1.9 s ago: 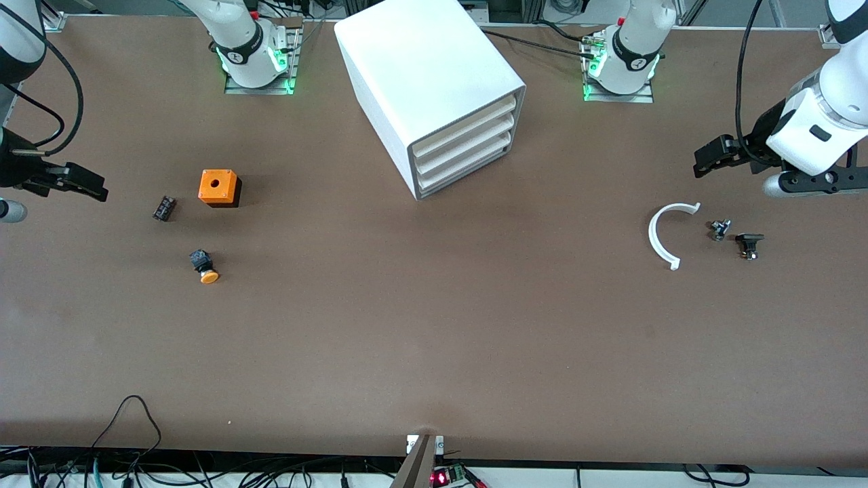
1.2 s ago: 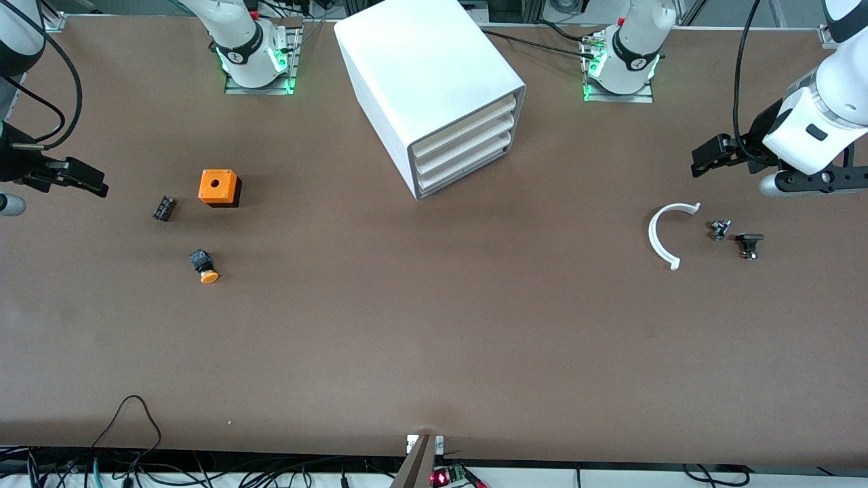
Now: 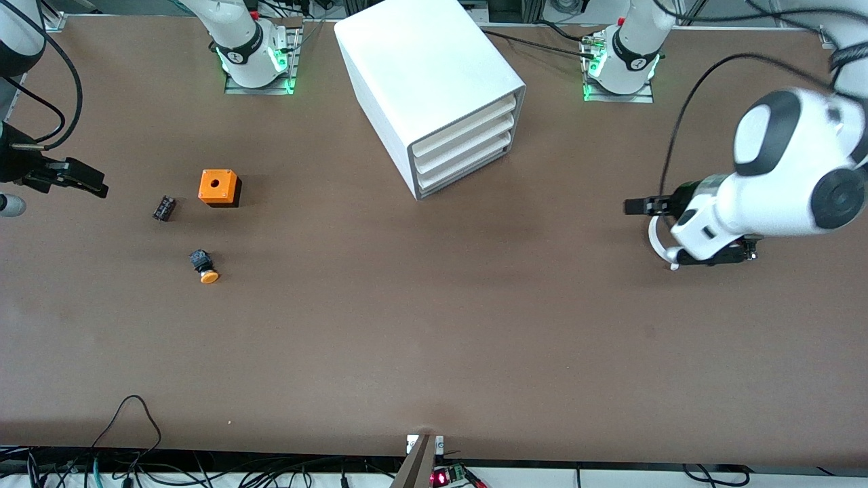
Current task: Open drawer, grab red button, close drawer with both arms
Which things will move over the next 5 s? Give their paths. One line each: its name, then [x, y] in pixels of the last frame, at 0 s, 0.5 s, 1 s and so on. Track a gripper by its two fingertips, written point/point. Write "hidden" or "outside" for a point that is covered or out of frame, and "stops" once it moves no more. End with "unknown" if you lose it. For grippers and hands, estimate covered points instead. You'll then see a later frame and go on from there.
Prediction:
white drawer: [435, 91] [435, 91] [435, 91] [435, 91] [442, 101] [475, 151] [477, 156] stops
robot's left gripper: [628, 207]/[669, 205] [535, 190]/[563, 186] [480, 149]/[506, 151] [474, 133]/[497, 140] [474, 137]/[486, 140] [515, 185]/[523, 188] [554, 223]/[576, 227] [636, 242]/[667, 251] [715, 187]/[762, 195] [729, 177]/[782, 183] [730, 182]/[784, 189]
robot's right gripper: [51, 188]/[103, 193] [52, 188]/[104, 193] [54, 186]/[106, 191] [54, 186]/[106, 191] [66, 189]/[116, 192] [146, 222]/[194, 217] [251, 227]/[296, 211] [361, 222]/[395, 190] [434, 218]/[454, 181] [460, 208]/[464, 169] [468, 207]/[461, 171]

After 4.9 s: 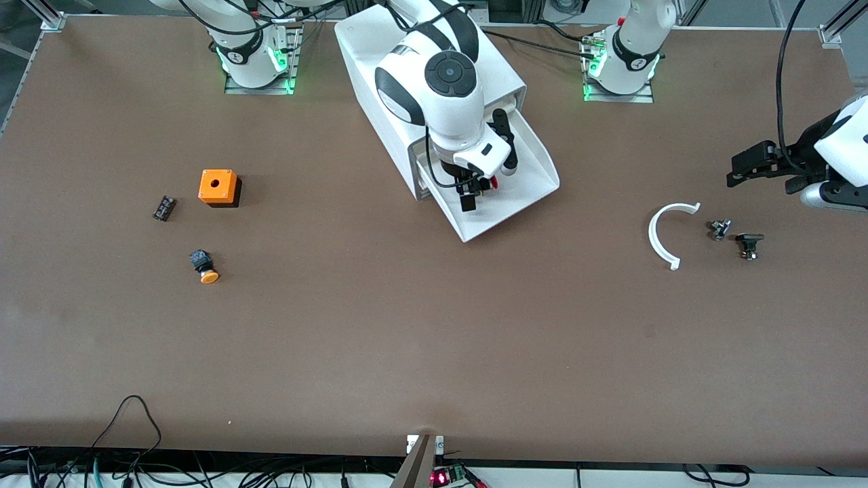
white drawer: [479, 160] [479, 160] [479, 160] [479, 160] [479, 160] [479, 160] [479, 160] [479, 160] [479, 160] [467, 142] [454, 123]
red push button: [479, 184] [479, 184] [479, 184] [481, 186] [487, 185] [475, 205] hidden hidden hidden hidden hidden
robot's left gripper: [730, 182]/[784, 189] [720, 182]/[774, 190] [720, 182]/[773, 189] [719, 182]/[773, 189] [719, 182]/[773, 189] [720, 181]/[773, 189] [716, 188]/[767, 195] [695, 209]/[741, 216] [598, 258]/[639, 257] [531, 249]/[566, 240] [496, 204]/[531, 196]
robot's right gripper: [467, 208]/[461, 171] [472, 204]/[464, 169] [470, 206]/[464, 178] [471, 204]/[467, 186] [477, 202]/[473, 187] [460, 215]/[465, 198] [395, 248]/[411, 236] [304, 251]/[323, 248] [282, 245]/[299, 245] [255, 246]/[272, 245] [238, 255]/[254, 254]

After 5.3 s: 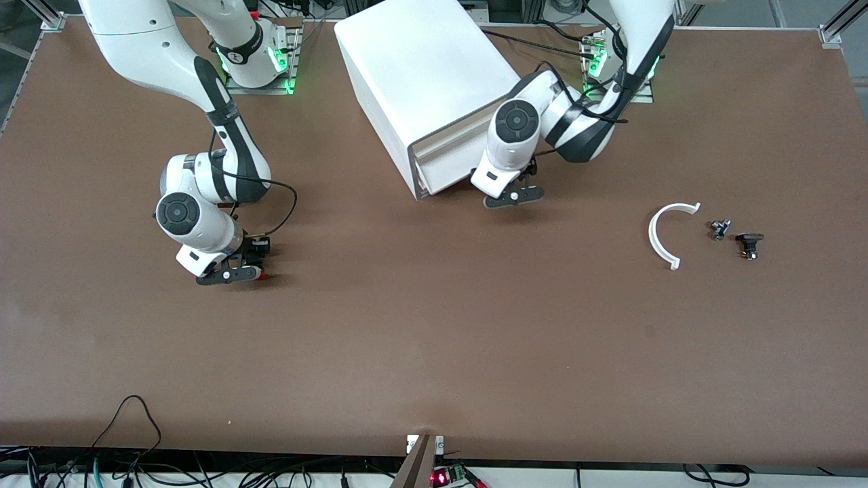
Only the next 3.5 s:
white drawer: [448, 113] [440, 99] [435, 91] stops
robot's left gripper: [483, 185]/[518, 178] [475, 170]/[509, 165] [480, 186]/[516, 180] [547, 241]/[584, 228] [634, 192]/[681, 179] [731, 167]/[786, 158] [714, 192]/[767, 184] unknown
robot's right gripper: [243, 257]/[260, 255] [222, 258]/[260, 255] [204, 246]/[247, 244] [159, 244]/[210, 241] [67, 213]/[120, 219] [61, 190]/[114, 195] [65, 178]/[116, 182] unknown

